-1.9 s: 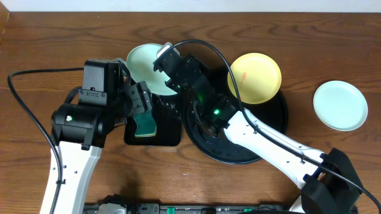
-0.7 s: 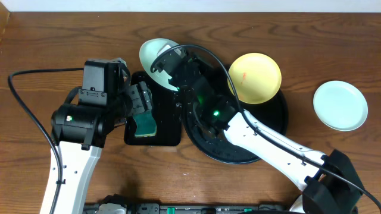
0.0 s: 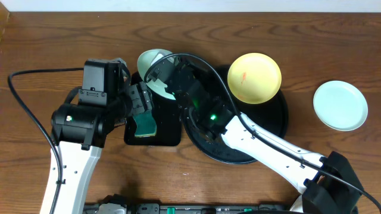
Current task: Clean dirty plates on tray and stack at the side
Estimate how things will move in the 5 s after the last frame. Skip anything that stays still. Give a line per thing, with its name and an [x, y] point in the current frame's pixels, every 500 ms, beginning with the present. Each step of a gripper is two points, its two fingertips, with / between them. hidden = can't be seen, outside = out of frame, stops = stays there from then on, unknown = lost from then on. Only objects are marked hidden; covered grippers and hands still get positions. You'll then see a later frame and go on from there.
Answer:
light green plate: [161, 74] [162, 71] [165, 68] [209, 65] [266, 74] [328, 102] [341, 106] stops
yellow plate: [254, 78] [254, 78] [254, 78] [254, 78] [254, 78] [254, 78] [254, 78] [254, 78] [254, 80] [239, 99] [231, 109]
robot's right gripper: [179, 58]/[179, 58] [177, 57]/[177, 57] [182, 54]/[182, 54] [226, 64]/[226, 64] [319, 81]/[319, 81] [375, 120]/[375, 120] [353, 96]/[363, 106] [278, 75]/[290, 76] [279, 84]/[279, 84] [267, 98]/[267, 98] [251, 108]/[260, 109]

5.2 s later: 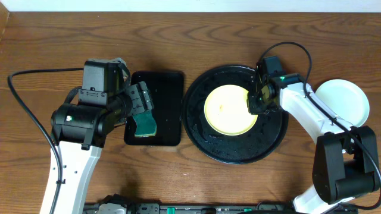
green sponge: [144, 121] [144, 121] [144, 121] [146, 121] [149, 120] [152, 119] [154, 112] [207, 99] [231, 113] [212, 110] [226, 109]
robot's left gripper: [124, 100]/[149, 93] [130, 110]/[151, 104] [140, 120]/[155, 116] [146, 121]/[148, 120] [143, 116]/[158, 112] [150, 118]/[151, 118] [153, 109]/[154, 109] [208, 98]/[210, 98] [232, 115]/[233, 115] [201, 109]/[203, 109] [225, 105]/[226, 105]
robot's right gripper: [252, 108]/[259, 108] [255, 111]/[255, 111] [255, 111]/[255, 111] [255, 111]/[255, 111] [255, 111]/[255, 111] [255, 111]/[255, 111] [255, 111]/[255, 111] [254, 110]/[254, 110] [254, 110]/[254, 110] [251, 111]/[251, 111] [250, 112]/[250, 112]

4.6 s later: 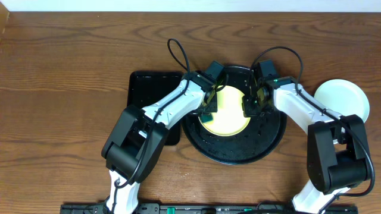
yellow plate: [224, 111] [224, 111] [224, 111] [223, 111] [221, 112] [221, 112] [221, 111] [216, 102] [197, 93] [177, 84] [161, 75]
green sponge: [208, 109] [231, 109] [228, 113] [204, 108] [186, 102] [156, 103] [158, 117] stops
robot's left gripper: [201, 108]/[203, 108] [232, 106]/[233, 106] [226, 116]/[227, 116] [196, 108]/[198, 108] [186, 100]/[188, 100] [151, 103]/[154, 102] [140, 102]/[164, 98] [127, 100]/[154, 96] stops
robot's right gripper: [250, 112]/[250, 112] [250, 112]/[250, 112] [250, 112]/[250, 112] [247, 112]/[247, 112] [247, 113]/[247, 113] [247, 113]/[247, 113] [246, 108]/[246, 108] [245, 85]/[245, 85] [192, 78]/[192, 78] [182, 67]/[182, 67] [183, 61]/[183, 61]

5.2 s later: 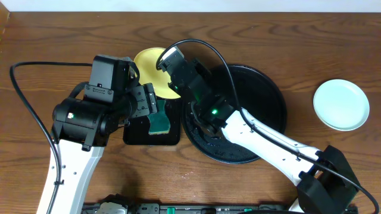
yellow plate: [160, 73] [158, 69] [158, 66] [176, 70] [194, 73] [265, 73] [329, 91] [342, 104] stops
robot's right gripper: [183, 59]/[183, 59] [181, 55]/[181, 55] [181, 52]/[181, 52] [184, 51]/[184, 51] [204, 70]/[204, 70] [297, 68]/[297, 68] [366, 110]/[366, 110] [355, 105]/[361, 114] [257, 88]/[284, 84] [251, 112]/[280, 100] [267, 127]/[301, 115]

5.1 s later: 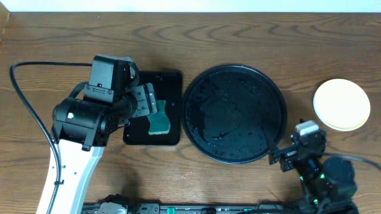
robot's left gripper: [126, 101]/[154, 96] [126, 101]/[154, 96] [126, 101]/[154, 96] [122, 102]/[150, 96] [95, 98]/[123, 93] [95, 119]/[121, 115] [104, 120]/[128, 116] [107, 124]/[130, 120] stops

